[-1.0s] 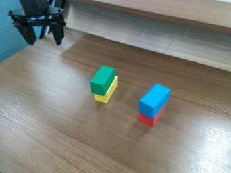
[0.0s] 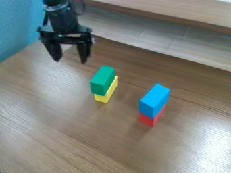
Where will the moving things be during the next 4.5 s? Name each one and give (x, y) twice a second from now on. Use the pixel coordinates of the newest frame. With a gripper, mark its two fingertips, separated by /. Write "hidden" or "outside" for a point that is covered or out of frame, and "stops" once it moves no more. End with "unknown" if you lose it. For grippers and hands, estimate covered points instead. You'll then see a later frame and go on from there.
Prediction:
green block: (103, 81) (103, 81) (103, 81) (103, 80) (101, 80) (91, 72) (64, 64) (58, 70) (58, 73) (65, 75)
black robot gripper: (57, 61)/(84, 64) (71, 70)/(97, 72) (81, 77)/(107, 79) (86, 80)/(111, 83) (91, 81)/(110, 85) (82, 73)/(101, 77) (55, 65)/(73, 68) (49, 69)/(66, 74) (48, 74)/(66, 78) (61, 66)/(82, 70)

